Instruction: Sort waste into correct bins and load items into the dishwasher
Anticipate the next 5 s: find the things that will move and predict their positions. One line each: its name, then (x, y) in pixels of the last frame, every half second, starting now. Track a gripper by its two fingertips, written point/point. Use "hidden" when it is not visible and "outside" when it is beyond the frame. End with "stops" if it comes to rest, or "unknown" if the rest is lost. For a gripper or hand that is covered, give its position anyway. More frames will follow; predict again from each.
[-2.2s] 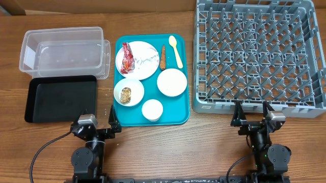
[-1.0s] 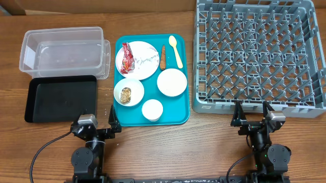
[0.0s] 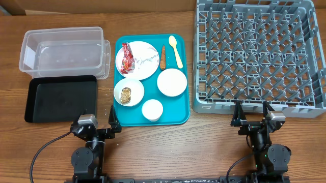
robot's left gripper: (86, 109)/(112, 106) (86, 109)/(112, 106) (86, 109)/(112, 106) (86, 109)/(112, 106) (86, 109)/(112, 106) (86, 109)/(112, 106) (86, 109)/(112, 106) (85, 109)/(112, 107) (83, 106)/(112, 105) (74, 96)/(107, 98) (67, 56)/(102, 58)
robot's right gripper: (237, 102)/(264, 101) (237, 102)/(264, 101) (237, 102)/(264, 101) (237, 102)/(264, 101) (237, 102)/(264, 101) (237, 102)/(264, 101) (237, 102)/(264, 101) (237, 102)/(264, 101) (239, 100)/(266, 99) (247, 97)/(278, 93) (251, 80)/(282, 79)

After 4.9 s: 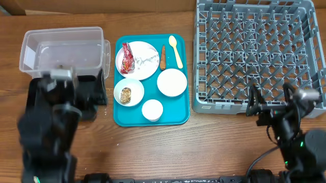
red snack wrapper: (127, 58) (127, 58) (127, 58) (127, 58) (128, 59) (127, 50) (97, 48) (68, 52) hidden (52, 59) (52, 59)
crumpled white napkin: (146, 57) (146, 57) (146, 57) (146, 57) (144, 56) (140, 45) (112, 41) (82, 47) (80, 52) stops
robot's left gripper: (65, 64)/(101, 67) (88, 42)/(116, 42) (117, 50)/(141, 53) (123, 58)/(143, 58) (136, 60)/(138, 60) (139, 51)/(139, 51) (92, 40)/(92, 40) (67, 53)/(90, 44) (82, 41)/(106, 34) (127, 45)/(151, 45) (144, 46)/(167, 49)
robot's right gripper: (251, 84)/(284, 82) (240, 74)/(269, 74) (233, 78)/(259, 79) (231, 82)/(256, 83) (229, 82)/(255, 84) (229, 83)/(254, 84) (229, 83)/(254, 84) (228, 83)/(253, 84) stops

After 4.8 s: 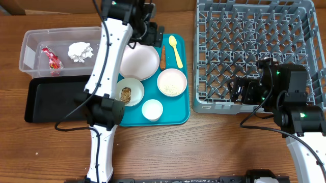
white bowl: (129, 92) (129, 92) (129, 92) (129, 92) (129, 92) (128, 92) (111, 89) (95, 87) (84, 87) (83, 92) (82, 92)
brown food chunk: (126, 95) (126, 95) (126, 95) (126, 95) (125, 95) (124, 95) (108, 93) (91, 91) (81, 90) hidden hidden
robot's left gripper: (140, 41)/(163, 43) (140, 53)/(165, 53) (133, 79)/(155, 77) (137, 91)/(148, 89) (142, 93)/(144, 92) (142, 93)/(144, 93) (143, 90)/(143, 90) (127, 73)/(127, 73) (103, 85)/(103, 85) (90, 88)/(90, 88) (84, 88)/(84, 88)

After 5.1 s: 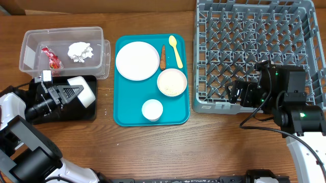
white bowl: (82, 91) (81, 97) (80, 96) (79, 94) (78, 88) (95, 66) (117, 76) (122, 88) (127, 94) stops
robot's left gripper: (83, 87)/(83, 87) (77, 90)/(77, 90) (75, 87)/(75, 87) (72, 91)/(72, 90) (74, 86)/(74, 86) (99, 56)/(99, 56) (134, 81)/(135, 81) (136, 91)/(136, 91) (132, 94)/(143, 95) (154, 68)/(167, 77) (171, 83)/(178, 93)

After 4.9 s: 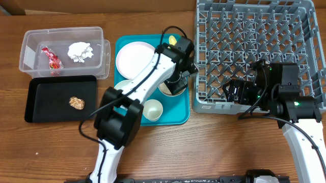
pale pink bowl: (172, 82) (172, 82) (172, 82) (172, 82) (172, 82) (172, 82) (171, 83) (167, 82) (164, 81) (160, 80) (160, 81)
rice grains: (172, 86) (172, 86) (172, 86) (172, 86) (172, 86) (172, 87) (171, 87) (167, 86) (164, 85) (160, 84) (160, 85)
robot's left gripper: (171, 81)/(178, 91) (173, 85)/(178, 92) (177, 83)/(184, 93) (177, 88)/(185, 96) (170, 84)/(178, 86) (173, 80)/(182, 81) (166, 79)/(176, 80) (157, 77)/(167, 78) (148, 78)/(159, 80) (160, 70)/(172, 73) (172, 79)/(180, 80)

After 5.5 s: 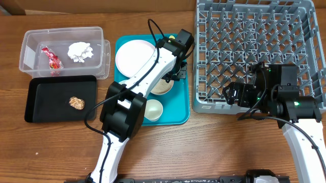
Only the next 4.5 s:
pale pink bowl: (159, 81) (158, 79) (158, 76) (150, 67) (133, 64) (109, 76) (86, 88) (75, 91) (63, 90) (50, 86)
rice grains: (160, 85) (159, 83) (158, 80) (149, 70) (130, 68) (105, 81) (80, 94) (70, 97) (61, 102) (53, 107)
robot's left gripper: (171, 77)/(174, 78) (171, 78)/(174, 79) (171, 81)/(171, 81) (169, 65)/(169, 65) (142, 52)/(142, 52) (108, 71)/(108, 71) (90, 82)/(90, 81) (78, 88)/(78, 87) (60, 85)/(60, 85) (45, 85)/(45, 85)

